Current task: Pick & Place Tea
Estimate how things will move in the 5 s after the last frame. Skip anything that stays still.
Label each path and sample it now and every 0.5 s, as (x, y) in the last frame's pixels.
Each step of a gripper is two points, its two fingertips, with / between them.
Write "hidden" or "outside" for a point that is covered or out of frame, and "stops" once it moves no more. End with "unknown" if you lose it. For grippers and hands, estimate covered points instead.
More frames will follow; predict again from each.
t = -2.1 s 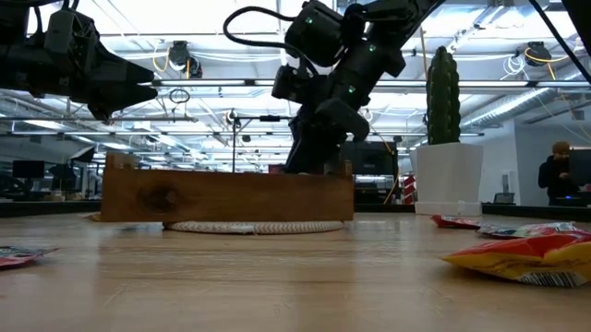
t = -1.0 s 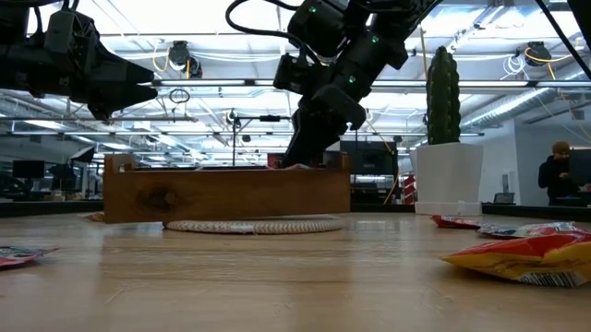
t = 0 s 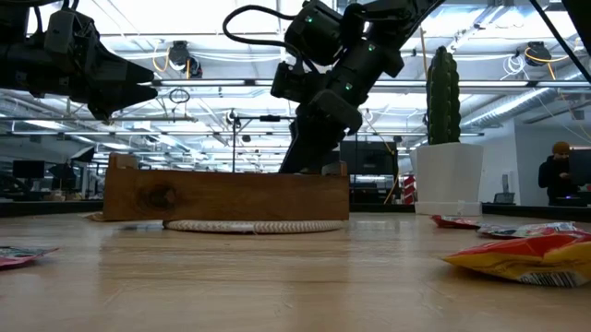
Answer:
wooden crate: (226, 194) (228, 194) (228, 194) (228, 194) (228, 194) (228, 194) (228, 194) (229, 194) (233, 195) (239, 195) (242, 196)
round woven mat: (254, 225) (254, 225) (254, 225) (254, 225) (254, 225) (254, 225) (254, 225) (255, 225) (258, 225) (265, 226) (266, 225)
red strawberry tea packet: (291, 188) (291, 185) (290, 165) (295, 167) (298, 176) (300, 182) (300, 182) (301, 182) (304, 179) (307, 167) (309, 173)
robot's right gripper: (279, 183)/(279, 183) (279, 176)/(279, 176) (276, 151)/(276, 151) (281, 161)/(281, 161) (282, 152)/(282, 152) (283, 148)/(289, 134) (304, 169)/(304, 169) (305, 185)/(305, 185) (309, 198)/(309, 198) (307, 211)/(307, 211) (308, 218)/(308, 218)

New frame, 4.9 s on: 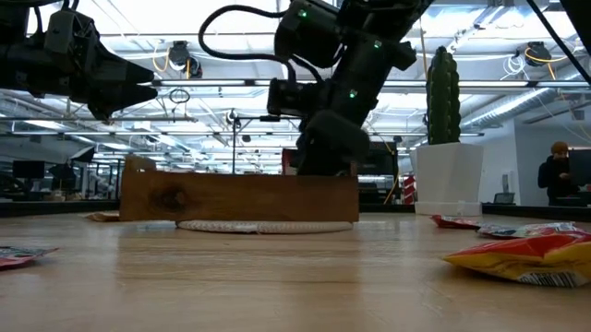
wooden crate: (239, 196) (254, 196) (253, 196) (251, 196) stops
robot's right gripper: (309, 227)/(309, 227) (301, 215)/(301, 215) (294, 203)/(294, 203) (288, 206)/(288, 205) (285, 199)/(285, 192) (282, 175)/(283, 170) (296, 136)/(299, 133) (308, 171)/(310, 169) (314, 183)/(315, 180) (313, 172)/(313, 172) (320, 155)/(320, 155)

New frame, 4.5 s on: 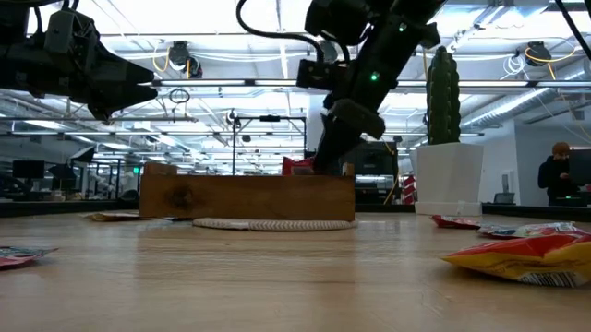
wooden crate: (248, 196) (248, 196) (248, 196) (248, 196) (254, 196) (260, 196) (264, 196) (266, 196) (266, 196) (267, 196) (272, 196)
red strawberry tea packet: (307, 176) (310, 178) (312, 180) (315, 182) (320, 184) (324, 186) (328, 187) (329, 185) (329, 186) (329, 187) (333, 183)
robot's right gripper: (313, 172)/(313, 172) (320, 155)/(320, 155) (329, 172)/(329, 171) (329, 182)/(327, 175) (329, 139)/(329, 136) (321, 155)/(321, 155) (328, 201)/(328, 201) (325, 190)/(325, 190) (322, 185)/(322, 185) (328, 206)/(328, 206) (336, 221)/(336, 221)

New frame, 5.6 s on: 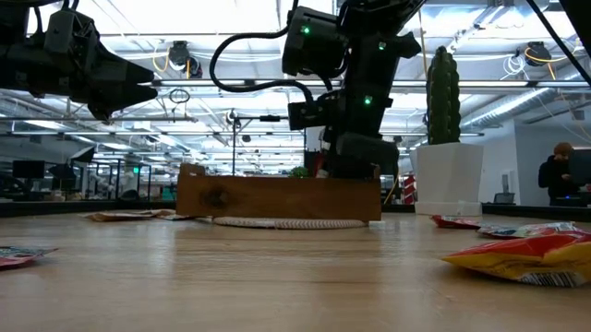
red strawberry tea packet: (456, 222) (456, 222) (456, 222) (456, 222) (456, 222) (456, 222) (456, 222) (454, 222) (437, 198) (401, 139) (361, 111)
robot's right gripper: (334, 215)/(334, 215) (331, 211)/(331, 211) (328, 211)/(328, 211) (326, 205)/(326, 205) (354, 158)/(354, 158) (455, 139)/(454, 139) (475, 225)/(469, 217) (454, 255)/(452, 240) (469, 257)/(469, 254) (419, 172)/(419, 172) (348, 125)/(348, 125)

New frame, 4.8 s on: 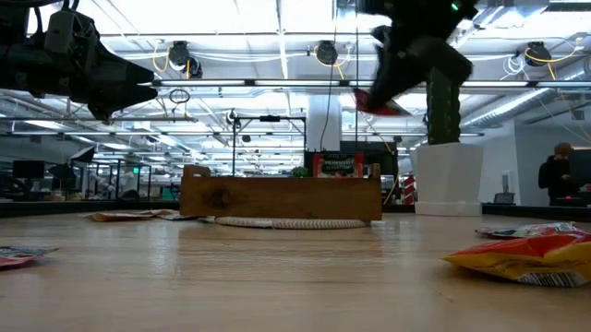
wooden crate: (281, 196) (281, 196) (281, 196) (281, 196) (281, 196) (281, 196) (299, 196) (306, 196) stops
round woven mat: (290, 221) (290, 221) (290, 221) (290, 221) (290, 221) (290, 221) (299, 222) stops
red strawberry tea packet: (338, 181) (338, 181) (338, 181) (338, 181) (338, 181) (338, 181) (353, 184) stops
red strawberry tea packet: (380, 103) (353, 128) (344, 157) (340, 177) (340, 177) (344, 179) (357, 184) (360, 185) (359, 184) (356, 182) (355, 182)
robot's right gripper: (361, 110)/(361, 110) (344, 157)/(344, 157) (345, 162)/(342, 159) (334, 147)/(325, 135) (326, 150)/(325, 149) (337, 191)/(337, 190) (352, 205)/(352, 205) (354, 205)/(354, 205) (346, 191)/(346, 191) (340, 175)/(340, 175) (365, 169)/(365, 169)

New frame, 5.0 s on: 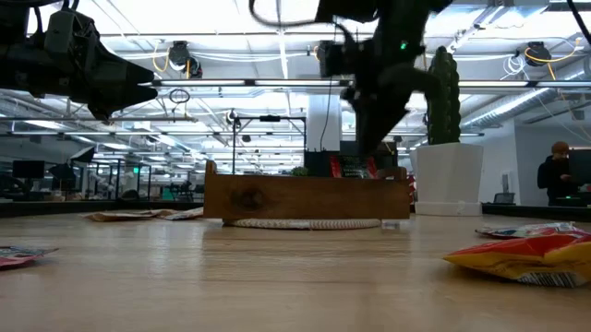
red and white tea packet: (528, 231) (528, 231) (528, 231) (528, 231) (528, 231) (528, 231) (528, 231) (528, 232) (527, 232) (518, 222) (462, 178)
robot's right gripper: (365, 169)/(365, 169) (375, 222)/(375, 222) (362, 210)/(362, 210) (360, 206)/(360, 206) (357, 155)/(357, 155) (430, 70)/(424, 83) outside/(384, 1) (586, 204)/(571, 196) (556, 273)/(556, 268) (575, 286)/(574, 282) (458, 183)/(459, 184)

